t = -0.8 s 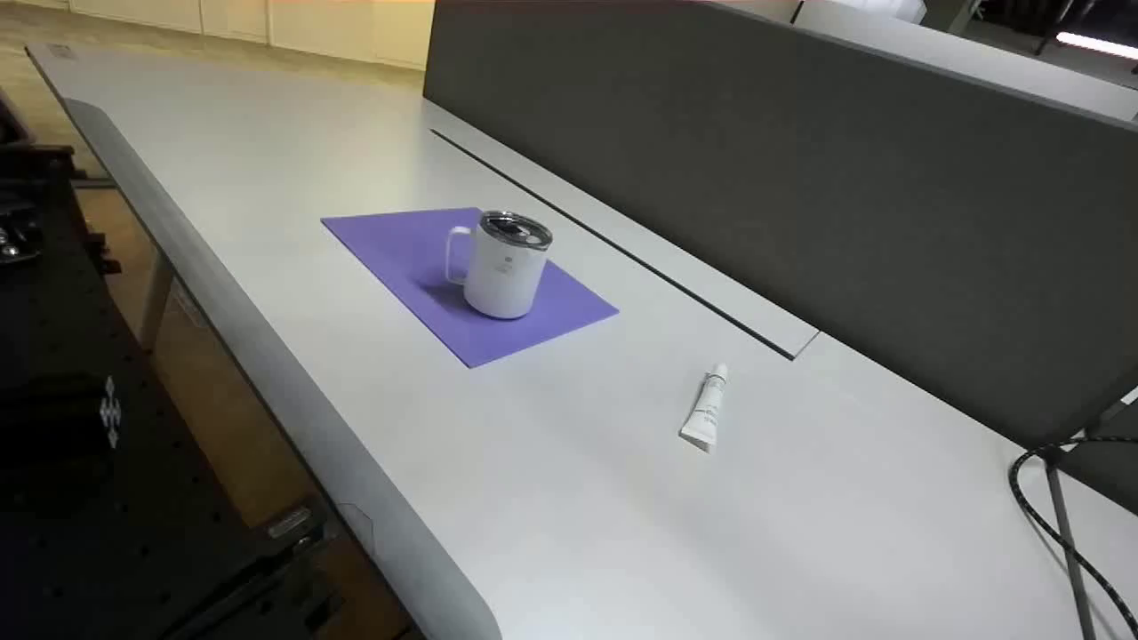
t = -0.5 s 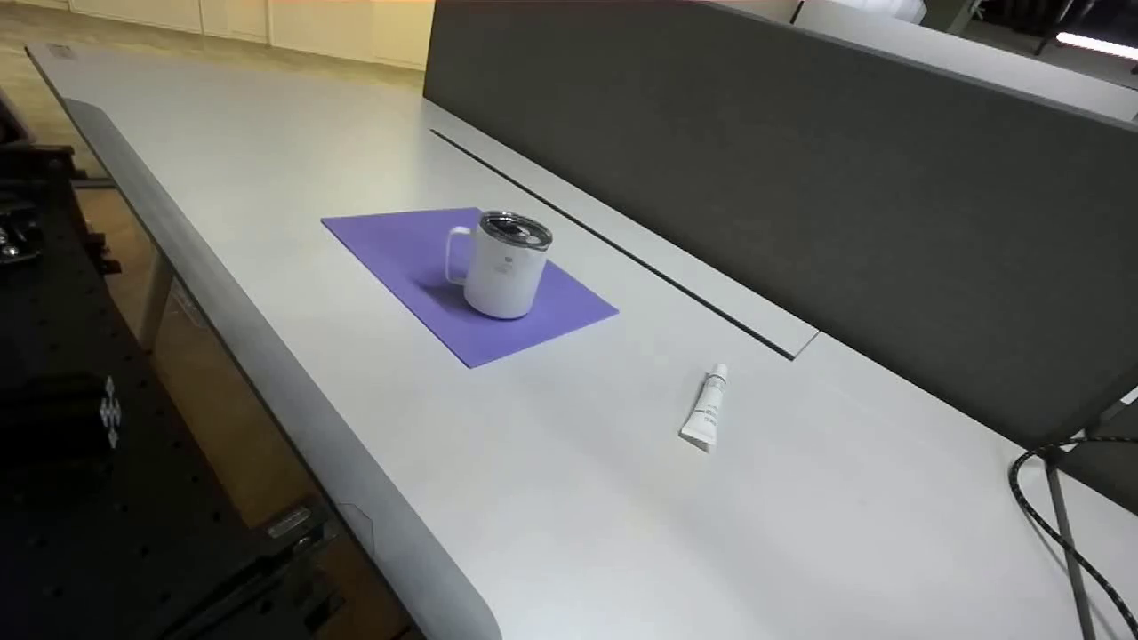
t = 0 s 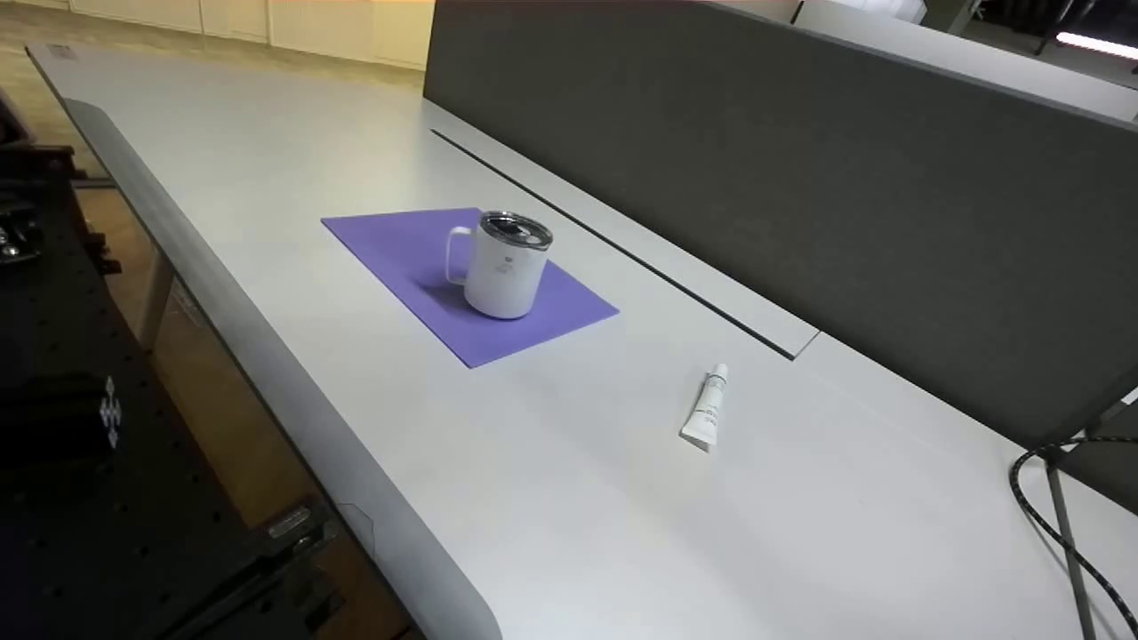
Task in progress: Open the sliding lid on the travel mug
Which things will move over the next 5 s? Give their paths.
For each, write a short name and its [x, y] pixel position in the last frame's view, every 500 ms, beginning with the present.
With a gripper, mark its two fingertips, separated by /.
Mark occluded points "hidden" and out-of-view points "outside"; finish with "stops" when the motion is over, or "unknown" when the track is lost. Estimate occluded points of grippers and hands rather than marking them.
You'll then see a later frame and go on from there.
black robot gripper: outside outside outside [517, 78]/[589, 101] [512, 115]/[562, 133] [501, 178]/[516, 186] [496, 210]/[501, 213] [502, 221]/[507, 225] [509, 228]/[514, 232] [518, 229]/[523, 233] [520, 229]/[525, 232]

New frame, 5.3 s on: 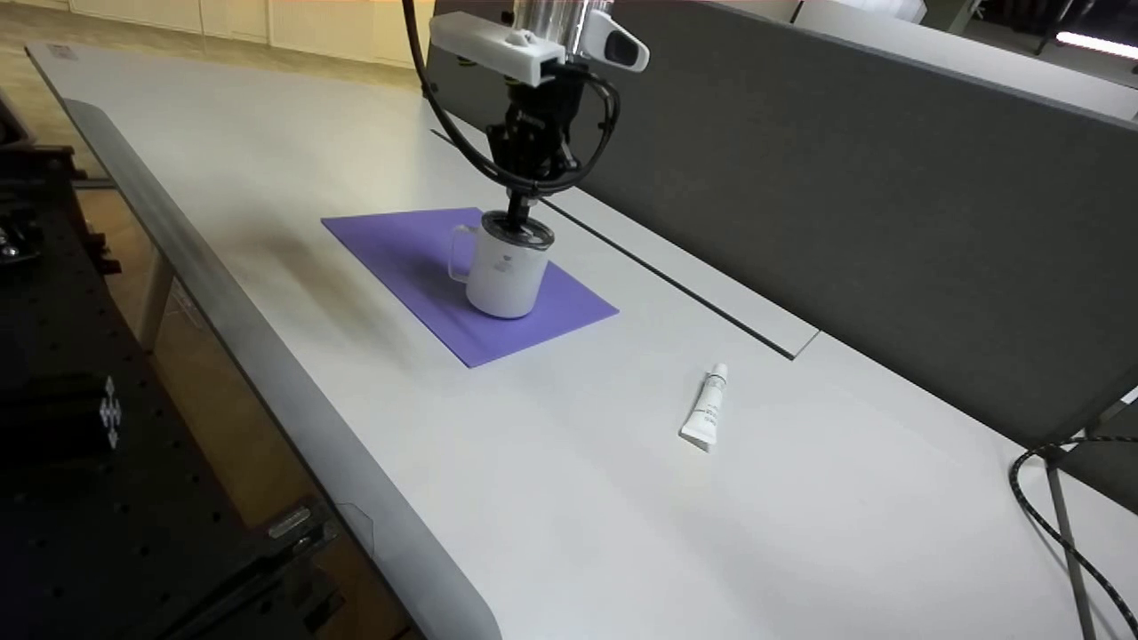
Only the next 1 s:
black robot gripper: [512, 228]/[517, 231] [539, 149]/[546, 153] [550, 79]/[585, 95]

